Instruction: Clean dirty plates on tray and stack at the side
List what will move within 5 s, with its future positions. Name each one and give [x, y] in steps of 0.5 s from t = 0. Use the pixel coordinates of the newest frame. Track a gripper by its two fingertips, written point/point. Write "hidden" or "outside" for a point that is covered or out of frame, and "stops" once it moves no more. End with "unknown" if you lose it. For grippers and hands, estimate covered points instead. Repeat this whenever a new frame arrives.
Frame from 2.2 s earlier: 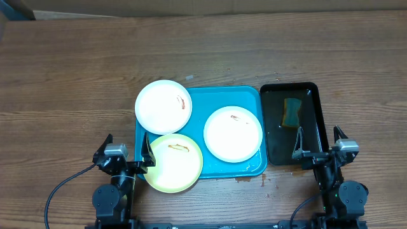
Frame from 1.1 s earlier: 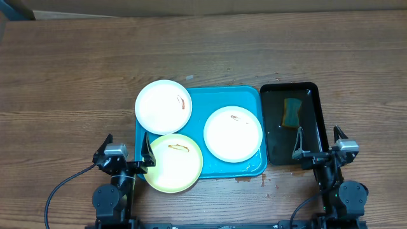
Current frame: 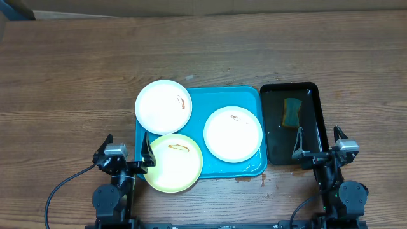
robot's left gripper: [112, 136]/[145, 134] [112, 136]/[145, 134] [112, 136]/[145, 134] [111, 133]/[145, 131] [104, 132]/[142, 130] [149, 119]/[150, 118] [204, 138]/[216, 136] [217, 153]/[226, 151] [215, 153]/[220, 151] [213, 154]/[219, 152] [211, 149]/[219, 146]

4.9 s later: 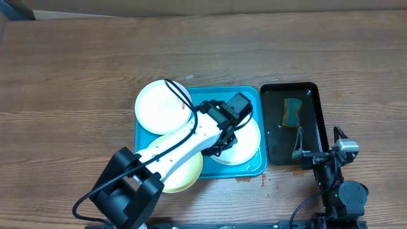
white plate: [231, 137] [231, 137] [232, 136] [232, 136] [233, 136] [232, 132] [228, 126] stops
robot's left gripper: [211, 147]/[219, 144] [211, 161]/[216, 158] [210, 157]/[214, 155] [210, 156]/[214, 154] [209, 154]/[211, 153] [198, 131]/[199, 131] [194, 129]/[205, 128] [195, 130]/[206, 129] [197, 130]/[205, 129] [198, 130]/[207, 129] [194, 127]/[202, 126]
robot's right gripper: [300, 129]/[334, 127] [300, 129]/[334, 127] [300, 129]/[334, 127] [300, 129]/[334, 127] [300, 129]/[334, 127] [300, 129]/[334, 127] [300, 129]/[334, 127] [301, 127]/[334, 126] [322, 102]/[359, 109] [314, 81]/[349, 90] [302, 92]/[329, 97]

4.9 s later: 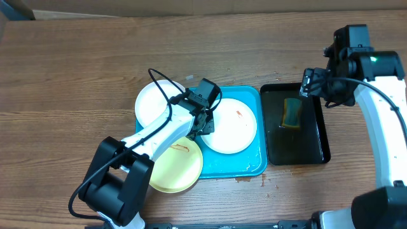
robot's left gripper: [195, 128]/[203, 127] [196, 130]/[200, 129] [198, 129]/[203, 129] [198, 130]/[204, 129] [197, 130]/[205, 129] [197, 130]/[205, 129] [196, 130]/[206, 129] [196, 130]/[207, 129] [195, 130]/[210, 129] [202, 128]/[205, 127] [205, 126]/[205, 126]
robot's right gripper: [302, 91]/[331, 97] [299, 97]/[325, 102] [286, 117]/[309, 123] [284, 123]/[302, 128] [285, 118]/[300, 121] [285, 110]/[299, 114] [287, 111]/[295, 112] [286, 100]/[297, 102] [286, 108]/[297, 110] [295, 114]/[295, 114] [292, 111]/[292, 111]

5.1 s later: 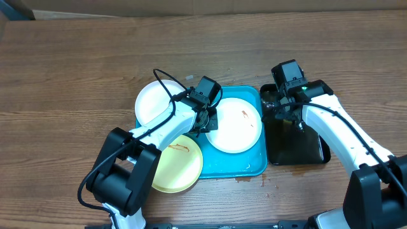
green and yellow sponge: [287, 111] [289, 109] [291, 108] [279, 110] [258, 115] [249, 117] [249, 117] [245, 118] [245, 113] [252, 96] [289, 103]
robot's left gripper: [205, 125]/[205, 125] [205, 126]/[205, 126] [203, 125]/[203, 125] [200, 124]/[200, 124] [200, 124]/[200, 124] [200, 124]/[200, 124] [200, 124]/[200, 124] [200, 124]/[200, 124] [199, 125]/[199, 125] [199, 125]/[199, 125] [195, 126]/[204, 125]
robot's right gripper: [293, 109]/[294, 109] [305, 109]/[305, 109] [298, 108]/[298, 108] [272, 103]/[272, 103] [249, 110]/[249, 110] [245, 109]/[246, 109] [246, 112]/[247, 112] [248, 117]/[248, 117] [237, 127]/[237, 127] [245, 94]/[245, 94] [292, 105]/[292, 105]

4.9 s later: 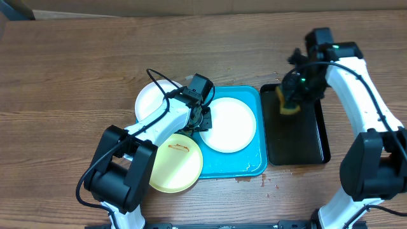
white plate: [227, 125] [227, 125] [229, 126] [231, 127] [228, 109] [251, 96] [283, 103] [303, 101] [279, 93] [234, 80] [153, 69]
green and yellow sponge: [288, 100] [292, 114] [291, 114] [291, 114] [291, 114] [291, 114] [291, 114] hidden hidden hidden [291, 114]
robot's left gripper: [195, 126]/[203, 125] [195, 127]/[204, 126] [196, 129]/[207, 127] [203, 126]/[203, 126] [198, 107]/[198, 107] [222, 88]/[222, 88] [266, 93]/[266, 93] [291, 93]/[291, 93] [289, 95]/[289, 95] [241, 87]/[242, 87] [120, 76]/[120, 76]
robot's right gripper: [288, 100]/[288, 100] [289, 113]/[296, 113] [292, 88]/[316, 93] [333, 83]/[361, 99] stops

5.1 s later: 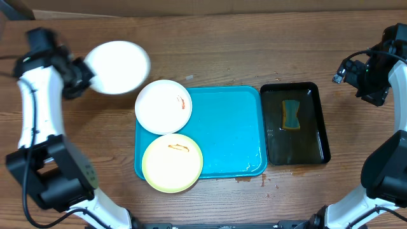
white plate: [117, 67] [103, 90] [106, 95] stops
robot's left gripper: [90, 83]/[90, 82] [78, 112]/[79, 112] [89, 120]/[104, 102] [123, 148]/[146, 132] [144, 197]/[163, 186] [152, 192]/[167, 183] [144, 191]/[156, 180] [151, 197]/[161, 186] [154, 197]/[161, 189] [155, 196]/[160, 191] [157, 192]/[159, 190]

